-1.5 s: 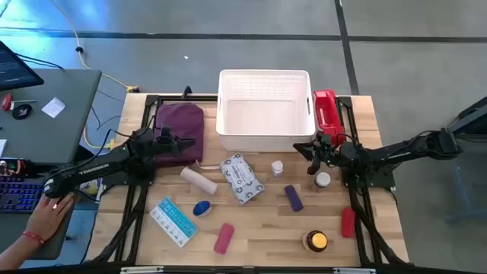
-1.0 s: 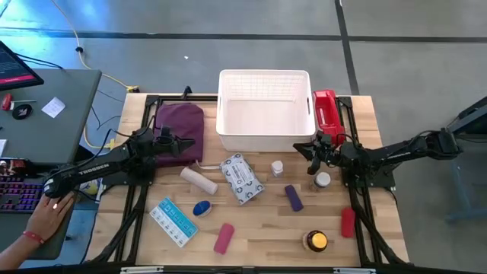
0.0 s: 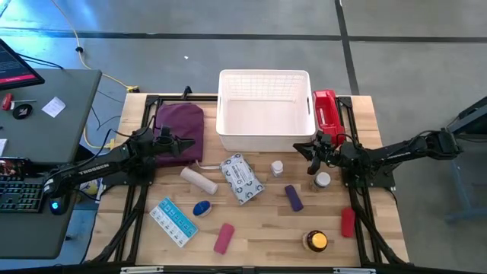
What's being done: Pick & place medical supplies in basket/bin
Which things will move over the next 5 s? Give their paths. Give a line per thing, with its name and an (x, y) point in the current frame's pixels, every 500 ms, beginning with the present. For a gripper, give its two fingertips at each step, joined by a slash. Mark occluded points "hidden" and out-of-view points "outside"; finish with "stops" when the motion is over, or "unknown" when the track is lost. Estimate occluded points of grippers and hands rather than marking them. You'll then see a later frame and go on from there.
robot's left gripper: (194, 141)/(196, 143) (194, 141)/(196, 143) (194, 142)/(196, 144) (194, 141)/(196, 143) (194, 140)/(195, 138) (175, 103)/(171, 102) (197, 89)/(194, 92) (209, 96)/(205, 99) (207, 82)/(203, 84) (210, 86)/(206, 87) (211, 93)/(209, 95)
robot's right gripper: (292, 145)/(292, 145) (292, 145)/(292, 145) (292, 145)/(292, 145) (292, 145)/(292, 145) (292, 145)/(292, 145) (292, 145)/(292, 145) (293, 144)/(293, 144) (322, 129)/(322, 129) (345, 88)/(345, 88) (338, 81)/(338, 81) (332, 112)/(337, 111)

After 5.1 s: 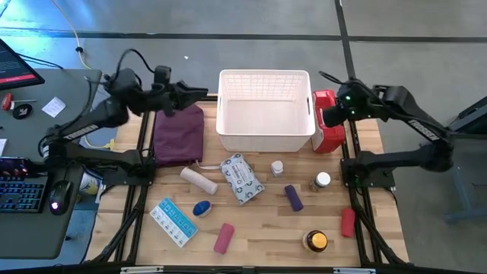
red first aid kit: (327, 122) (328, 121) (329, 121) (337, 110) (320, 77) (270, 85) (262, 102) (256, 116) (254, 120) (252, 111) (252, 124)
robot's left gripper: (209, 89)/(208, 92) (214, 84)/(216, 89) (214, 89)/(217, 93) (214, 89)/(217, 93) (215, 83)/(218, 88) (215, 85)/(218, 89) (214, 98)/(217, 103) (220, 106)/(223, 111) (228, 111)/(231, 116) stops
robot's right gripper: (333, 115)/(340, 113) (335, 114)/(343, 113) (331, 118)/(338, 117) (350, 101)/(354, 99) (333, 71)/(336, 69) (273, 84)/(274, 80) (260, 95)/(261, 92) (256, 114)/(256, 109) (262, 116)/(263, 112) (255, 112)/(256, 105) (255, 114)/(256, 102)

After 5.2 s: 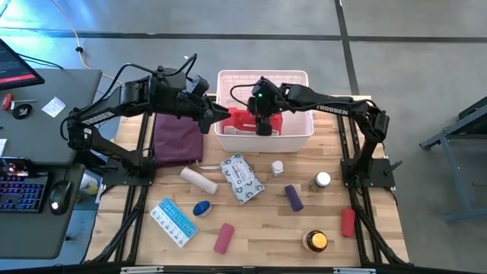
robot's left gripper: (228, 111)/(231, 116) (228, 112)/(231, 117) (228, 113)/(231, 118) (228, 114)/(231, 119) (228, 113)/(231, 119) (228, 113)/(231, 118) (228, 113)/(231, 118) (228, 113)/(231, 118) (229, 113)/(232, 119) (231, 116)/(234, 121) (246, 115)/(251, 119)
robot's right gripper: (252, 120)/(253, 111) (251, 114)/(253, 111) (254, 115)/(255, 113) (253, 116)/(255, 113) (252, 119)/(254, 117) (251, 123)/(252, 122) (251, 115)/(252, 114) (249, 127)/(249, 124) (247, 128)/(249, 119) (253, 117)/(256, 111) (288, 101)/(292, 96)

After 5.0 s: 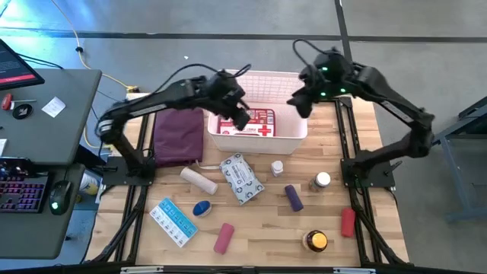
red first aid kit: (247, 123) (247, 123) (247, 123) (247, 121) (247, 119) (247, 117) stops
robot's left gripper: (246, 115)/(251, 119) (253, 112)/(255, 114) (246, 111)/(247, 113) (245, 122)/(246, 123) (245, 112)/(245, 113) (242, 118)/(242, 120) (240, 125)/(241, 128) (240, 121)/(240, 123) (243, 112)/(243, 113) (239, 110)/(241, 116) (268, 112)/(269, 119)
robot's right gripper: (288, 101)/(292, 96) (297, 97)/(302, 91) (291, 86)/(296, 82) (288, 89)/(293, 84) (289, 93)/(293, 88) (290, 96)/(295, 91) (291, 96)/(295, 91) (292, 98)/(297, 92) (296, 95)/(302, 90) (294, 100)/(299, 95) (295, 103)/(300, 98)

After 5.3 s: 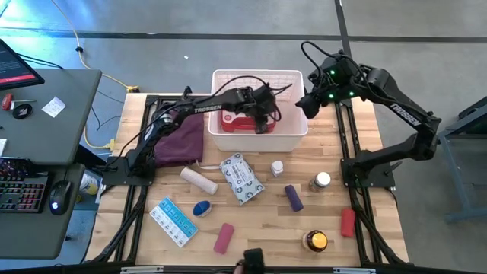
blue and white flat box: (174, 221) (174, 221) (174, 221) (174, 221) (174, 221) (174, 221) (174, 221) (174, 221) (175, 221) (176, 221) (186, 219)
robot's left gripper: (263, 112)/(264, 119) (256, 107)/(258, 114) (258, 100)/(260, 108) (258, 116)/(260, 124) (231, 144)/(234, 152) (228, 162)/(228, 172) (200, 186)/(200, 196) (171, 220)/(172, 231) (160, 225)/(166, 232) (160, 228)/(167, 233) (175, 223)/(181, 228)
robot's right gripper: (296, 104)/(301, 100) (298, 102)/(303, 98) (303, 101)/(307, 97) (308, 117)/(312, 112) (305, 136)/(307, 130) (291, 153)/(293, 146) (233, 182)/(235, 175) (222, 197)/(224, 189) (240, 220)/(237, 212) (250, 218)/(248, 209) (246, 211)/(246, 202)

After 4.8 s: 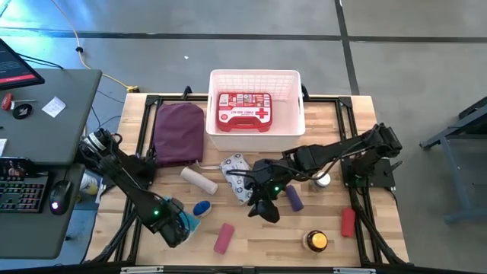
blue and white flat box: (177, 221) (201, 215) (205, 213) stops
small jar with blue lid: (202, 209) (210, 198) (212, 196) (212, 196) (212, 196) (214, 193) stops
robot's left gripper: (166, 224)/(173, 229) (194, 225)/(200, 230) (206, 223)/(210, 229) (172, 206)/(178, 212) (182, 212)/(188, 217) (184, 207)/(189, 213) (186, 206)/(191, 212) (189, 212)/(195, 218) (188, 218)/(194, 223) (190, 212)/(196, 217) (186, 211)/(192, 215)
robot's right gripper: (249, 215)/(248, 206) (244, 206)/(245, 197) (249, 212)/(251, 203) (234, 207)/(237, 200) (229, 214)/(232, 206) (219, 211)/(224, 202) (218, 219)/(223, 210) (215, 216)/(221, 208) (222, 218)/(228, 209) stops

